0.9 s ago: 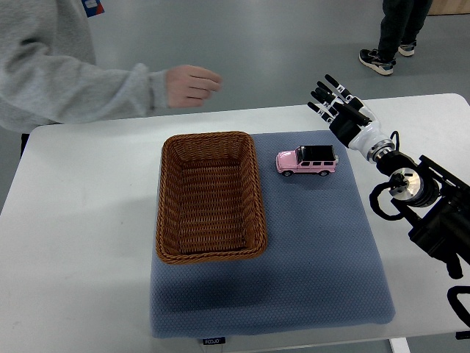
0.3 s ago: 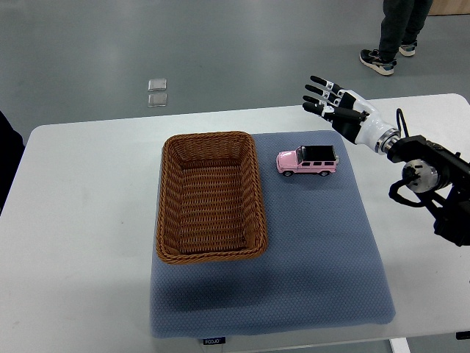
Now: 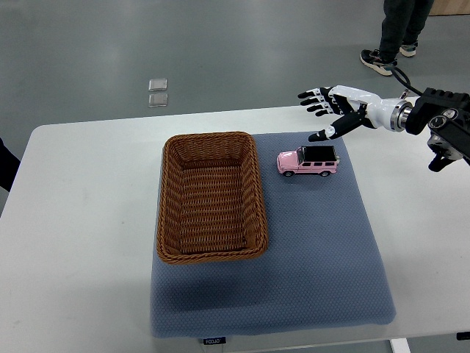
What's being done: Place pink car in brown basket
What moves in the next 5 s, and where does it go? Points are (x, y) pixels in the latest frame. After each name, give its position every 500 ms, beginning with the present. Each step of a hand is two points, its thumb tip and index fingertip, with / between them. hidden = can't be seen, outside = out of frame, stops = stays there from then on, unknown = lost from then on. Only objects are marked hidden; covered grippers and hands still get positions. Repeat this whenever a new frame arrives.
pink toy car: (307, 160) (307, 160) (307, 160) (305, 145) (303, 129) (300, 114) (238, 141) (208, 162) (210, 177) (214, 183) (214, 183)
right hand, white and black robotic: (309, 138)/(298, 96) (322, 160)/(298, 121) (310, 170)/(290, 131) (309, 154)/(288, 120) (308, 139)/(286, 109) (307, 123)/(284, 98) (243, 150)/(223, 125) (212, 171)/(193, 144) (214, 176)/(190, 142) (228, 122)/(216, 79) (292, 73)/(284, 34)

